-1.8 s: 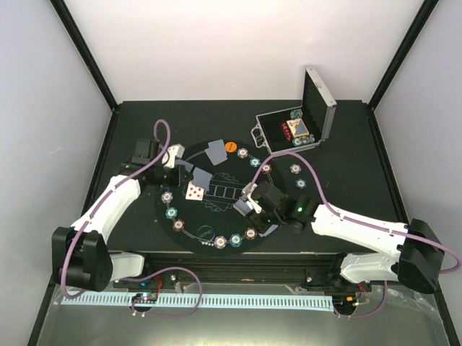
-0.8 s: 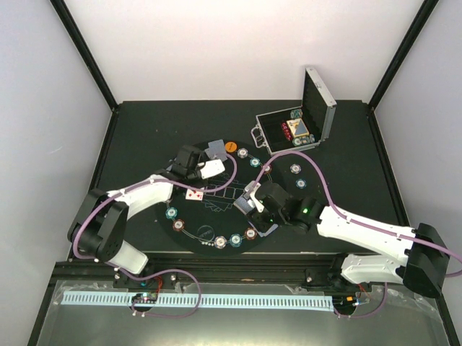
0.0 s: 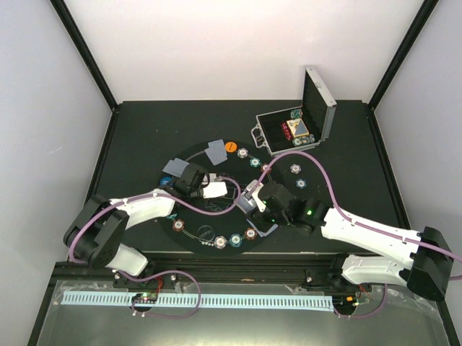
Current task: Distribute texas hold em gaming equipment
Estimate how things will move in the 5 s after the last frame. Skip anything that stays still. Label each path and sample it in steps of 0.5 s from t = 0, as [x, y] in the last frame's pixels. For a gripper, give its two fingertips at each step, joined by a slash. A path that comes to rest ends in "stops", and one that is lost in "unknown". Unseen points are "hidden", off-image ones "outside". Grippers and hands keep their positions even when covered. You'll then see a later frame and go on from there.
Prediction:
red hearts playing card: hidden hidden hidden hidden [241, 209] [240, 210] [240, 210] [237, 209] [231, 204] hidden hidden
robot's left gripper: [207, 187]/[207, 187] [203, 193]/[204, 195] [198, 181]/[203, 192] [192, 163]/[215, 178] [225, 197]/[237, 198] [230, 207]/[239, 207] [233, 208]/[240, 207] [229, 205]/[234, 204] [231, 202]/[231, 202] [216, 190]/[217, 190] [214, 163]/[214, 163]

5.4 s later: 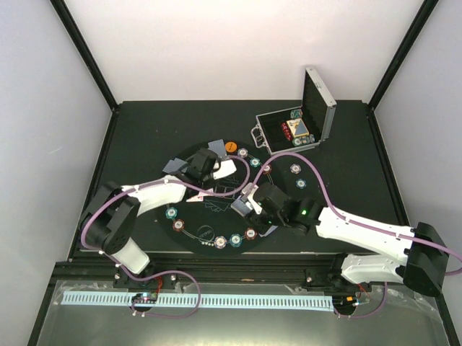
blue-backed playing card: hidden hidden hidden hidden hidden [238, 214] [237, 214] [236, 214] [234, 214] [231, 210] [221, 205]
robot's left gripper: [214, 168]/[214, 168] [217, 178]/[217, 179] [218, 187]/[218, 190] [216, 184]/[220, 198] [192, 162]/[210, 178] [218, 181]/[231, 188] [229, 206]/[237, 207] [231, 212]/[238, 212] [230, 210]/[235, 210] [231, 208]/[231, 208] [223, 200]/[224, 200]

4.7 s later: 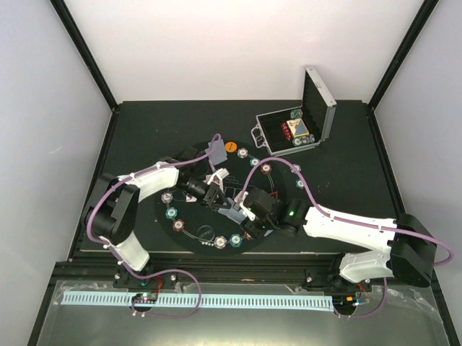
blue-backed playing card: [229, 208] [217, 203] [217, 204] [225, 199] [226, 194] stops
deck of blue-backed cards: [238, 214] [242, 211] [246, 210] [248, 209] [248, 208] [248, 208] [253, 205] [282, 188] [308, 180] stops
robot's left gripper: [230, 206]/[230, 206] [214, 197]/[215, 197] [219, 197]/[219, 197] [225, 191]/[225, 191] [226, 188]/[226, 188] [225, 187]/[226, 188] [221, 173]/[229, 183] [223, 173]/[239, 178] [263, 193]/[280, 200] [259, 194]/[279, 203] [260, 196]/[279, 205]
robot's right gripper: [242, 226]/[251, 215] [244, 221]/[254, 211] [249, 220]/[259, 210] [250, 219]/[260, 209] [249, 219]/[260, 209] [249, 219]/[259, 209] [251, 217]/[262, 207] [280, 198]/[294, 195] [304, 188]/[318, 189] stops

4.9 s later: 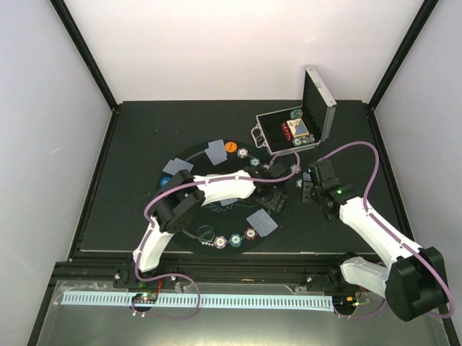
deck of blue-backed cards: [310, 180] [310, 181] [309, 181] [308, 182] [308, 182] [308, 183] [307, 184] [294, 187] [270, 196] [255, 206] [251, 209]
robot's left gripper: [260, 196]/[280, 205] [261, 196]/[276, 204] [239, 186]/[254, 194] [176, 190]/[193, 192] [171, 186]/[187, 187] [168, 185]/[184, 186] [165, 185]/[185, 186] [169, 169]/[189, 169] [225, 188]/[238, 190] [240, 201]/[249, 201] [244, 206]/[251, 205]
robot's right gripper: [304, 189]/[319, 190] [304, 189]/[318, 190] [303, 189]/[317, 190] [303, 190]/[317, 190] [302, 190]/[317, 190] [302, 191]/[316, 191] [301, 192]/[315, 192] [292, 194]/[305, 193] [263, 211]/[274, 205] [251, 219]/[262, 210] [250, 220]/[260, 211]

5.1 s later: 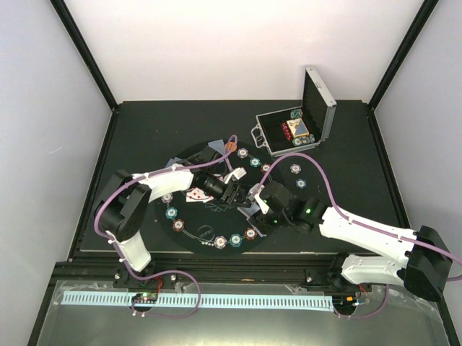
blue-backed playing card: [248, 209] [248, 209] [247, 209] [245, 206] [239, 201] [232, 195] [235, 197] [237, 199] [236, 197] [234, 193] [235, 193]
deck of blue-backed cards: [250, 209] [250, 209] [250, 209] [250, 209] [250, 209] [252, 207] [257, 201] [262, 196] [264, 193] [264, 193] [269, 191]
robot's left gripper: [244, 207]/[250, 206] [245, 207]/[249, 206] [242, 205]/[245, 205] [242, 203]/[243, 203] [238, 196]/[238, 196] [225, 193]/[225, 193] [220, 186]/[220, 186] [233, 192]/[233, 192] [234, 185]/[234, 185] [230, 183]/[232, 185] [227, 169]/[236, 177]
robot's right gripper: [250, 220]/[260, 211] [251, 221]/[261, 211] [251, 222]/[261, 212] [251, 222]/[261, 212] [251, 220]/[262, 210] [254, 217]/[264, 208] [262, 206]/[274, 200] [262, 204]/[275, 198] stops

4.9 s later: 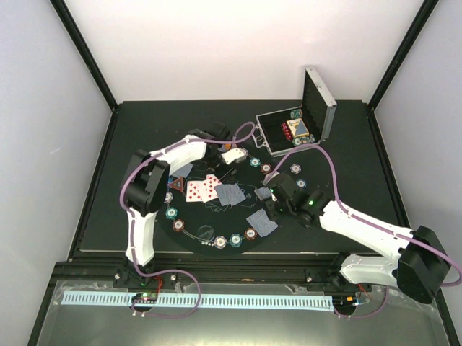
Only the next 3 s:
deck of blue-backed cards: [265, 193] [286, 180] [318, 193] stops
robot's left gripper: [227, 175]/[235, 183] [175, 139]/[195, 145] [122, 166]/[150, 162] [120, 167]/[148, 162] [127, 163]/[153, 159] [110, 165]/[132, 153] [124, 173]/[149, 166]
robot's right gripper: [264, 205]/[276, 198] [282, 189]/[297, 187] [314, 195]/[327, 198] [309, 192]/[328, 197] [308, 175]/[334, 181] [327, 141]/[352, 148] [338, 162]/[362, 171]

